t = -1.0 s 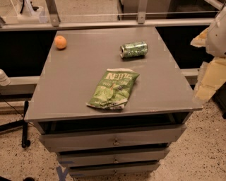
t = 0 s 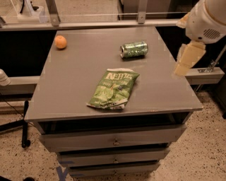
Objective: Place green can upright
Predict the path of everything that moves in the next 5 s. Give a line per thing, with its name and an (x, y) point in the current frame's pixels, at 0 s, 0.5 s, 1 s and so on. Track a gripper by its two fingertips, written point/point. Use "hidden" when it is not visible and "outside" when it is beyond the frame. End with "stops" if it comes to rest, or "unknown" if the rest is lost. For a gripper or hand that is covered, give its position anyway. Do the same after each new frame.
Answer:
green can: (134, 50) (134, 50) (134, 50) (134, 50) (134, 50) (134, 50) (134, 50) (135, 48) (137, 44) (142, 37) (145, 37)
robot gripper: (176, 76)/(177, 24) (160, 70)/(160, 22) (145, 64)/(142, 20) (133, 61)/(130, 20) (130, 63)/(129, 26) (128, 65)/(127, 32) (126, 64)/(125, 39) (126, 58)/(126, 40) (127, 52)/(127, 36) (131, 43)/(131, 29) (136, 39)/(136, 27)

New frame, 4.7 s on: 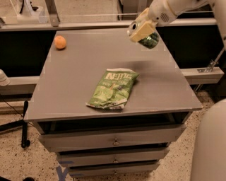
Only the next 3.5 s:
green can: (143, 35) (146, 38) (149, 40) (151, 43) (151, 47) (151, 50) (153, 53) (153, 54)
robot gripper: (132, 40)/(132, 27) (137, 39)/(138, 27) (142, 37)/(144, 28) (146, 38)/(148, 29) (147, 42)/(149, 33) (148, 46)/(150, 36) (148, 49)/(151, 39) (155, 59)/(153, 39)

